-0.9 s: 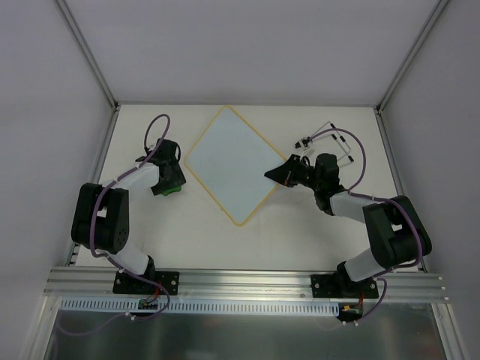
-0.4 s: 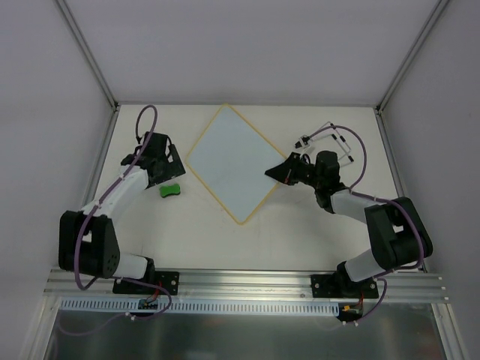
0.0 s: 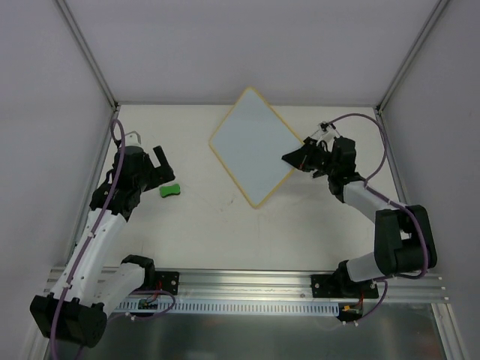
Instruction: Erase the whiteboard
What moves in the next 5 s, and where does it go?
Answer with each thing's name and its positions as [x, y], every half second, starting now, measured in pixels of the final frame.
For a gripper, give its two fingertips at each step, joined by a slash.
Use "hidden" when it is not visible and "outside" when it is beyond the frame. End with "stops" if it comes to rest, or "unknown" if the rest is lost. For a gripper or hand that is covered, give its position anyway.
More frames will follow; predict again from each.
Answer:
yellow-framed whiteboard: [255, 146] [311, 101] [334, 106] [346, 120] [344, 131] [349, 127] [343, 131] [343, 134] stops
robot's left gripper: [145, 179]/[171, 169] [142, 194]/[168, 186] [141, 194]/[168, 187] [140, 195]/[167, 188] [141, 195]/[168, 189] [141, 196]/[168, 190] [141, 196]/[168, 190] [141, 196]/[168, 190] stops
robot's right gripper: [284, 156]/[284, 156] [339, 120]/[339, 120] [372, 126]/[372, 126] [376, 136]/[376, 136] [373, 147]/[373, 147] [378, 142]/[378, 142] [374, 145]/[374, 145] [370, 146]/[372, 147] [366, 150]/[372, 152] [365, 156]/[381, 162] [398, 164]/[422, 182]

